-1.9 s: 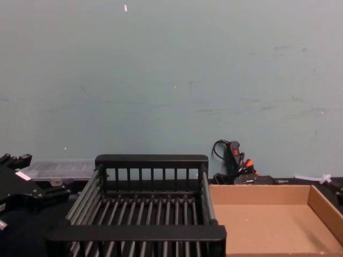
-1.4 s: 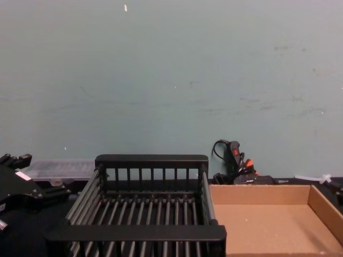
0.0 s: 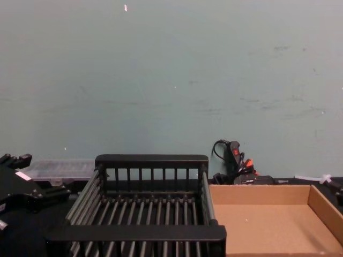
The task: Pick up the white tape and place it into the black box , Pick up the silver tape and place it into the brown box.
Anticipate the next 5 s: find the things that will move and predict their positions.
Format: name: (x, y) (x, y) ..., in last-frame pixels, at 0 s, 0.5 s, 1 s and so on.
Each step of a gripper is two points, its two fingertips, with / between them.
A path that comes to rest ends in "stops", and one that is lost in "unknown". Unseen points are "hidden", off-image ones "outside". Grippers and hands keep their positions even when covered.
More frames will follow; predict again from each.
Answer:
right gripper: (328, 186)/(342, 171) (330, 208)/(342, 191) (332, 230)/(342, 211) (333, 247)/(342, 228) outside outside outside outside outside outside outside

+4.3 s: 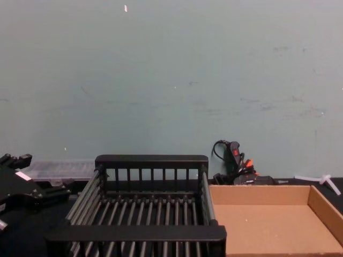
silver tape roll: hidden hidden hidden hidden (313, 256) (305, 226) (291, 200) (280, 192) (277, 203) (278, 210) (281, 221)
right gripper: outside outside outside outside (323, 248)/(332, 242) (314, 210)/(322, 204) (299, 184)/(308, 179) (288, 178)/(296, 174) (284, 189)/(291, 185) (280, 192)/(294, 186) (271, 194)/(301, 183)

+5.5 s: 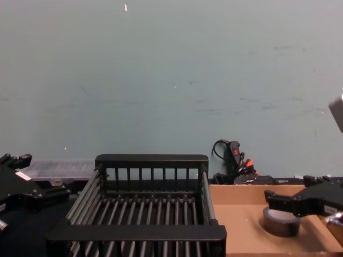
right gripper: (267, 195)/(306, 180) (268, 196)/(307, 180) (272, 197)/(311, 179) (274, 219)/(312, 194) (297, 241)/(337, 220) outside outside outside outside outside outside

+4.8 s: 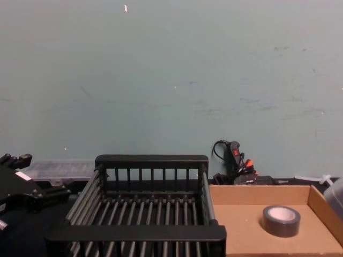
white tape roll: hidden hidden hidden hidden hidden hidden (217, 246) (206, 192) (181, 157) (158, 161) (149, 185)
right gripper: outside outside outside outside outside outside (234, 220)/(241, 214) (222, 169)/(229, 165) (197, 140)/(204, 136) (174, 146)/(180, 142) (165, 170)/(170, 166)

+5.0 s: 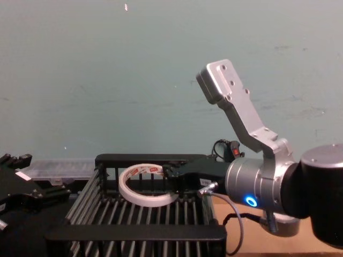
white tape roll: (149, 185) (155, 206) (163, 223) (165, 226) stops
right gripper: (165, 170)/(170, 166) (163, 172)/(172, 166) (155, 175)/(178, 164) (149, 177)/(184, 162) (152, 171)/(189, 153) (182, 144)/(220, 128) (251, 144)/(291, 130) (292, 177)/(333, 163) (299, 189)/(340, 175) stops

